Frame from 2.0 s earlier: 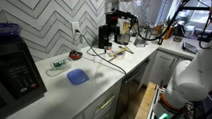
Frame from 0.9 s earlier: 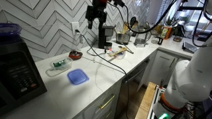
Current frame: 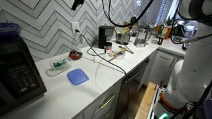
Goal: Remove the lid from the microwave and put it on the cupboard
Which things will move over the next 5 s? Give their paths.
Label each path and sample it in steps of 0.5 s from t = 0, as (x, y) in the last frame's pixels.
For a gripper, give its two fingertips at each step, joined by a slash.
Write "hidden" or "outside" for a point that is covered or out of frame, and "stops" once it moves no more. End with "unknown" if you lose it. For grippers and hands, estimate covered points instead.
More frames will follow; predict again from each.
gripper: (73, 10)/outside (71, 11)/outside (55, 23)/(33, 13) (43, 26)/(21, 18) (32, 29)/(18, 24) (24, 30)/(15, 27) (20, 30)/(20, 30) (23, 24)/(11, 20) (31, 28)/(8, 19) (26, 31)/(14, 27) (21, 29)/(21, 29)

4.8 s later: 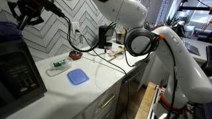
purple plastic lid: (7, 29) (8, 29) (8, 29) (8, 29) (8, 29) (6, 26) (3, 22) hidden (23, 0) (24, 0) (38, 6)
gripper: (22, 30)/(19, 29) (21, 27)/(21, 27) (26, 21)/(16, 17) (28, 22)/(10, 14) (28, 29)/(7, 22) (19, 31)/(11, 29) (13, 24)/(11, 23) outside (38, 4)/(37, 3) (47, 3)/(45, 1) (47, 2)/(45, 1)

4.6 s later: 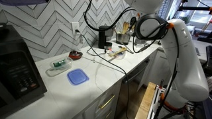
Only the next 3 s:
purple plastic lid: (24, 0) (42, 8) (60, 15) (68, 27) (67, 36) (56, 48) (50, 52)
gripper: (47, 3)/(45, 1) (48, 3)/(46, 2) (67, 12)/(66, 11) (78, 27)/(77, 26) (77, 28)/(76, 28) (62, 42)/(61, 42) (54, 42)/(53, 42)

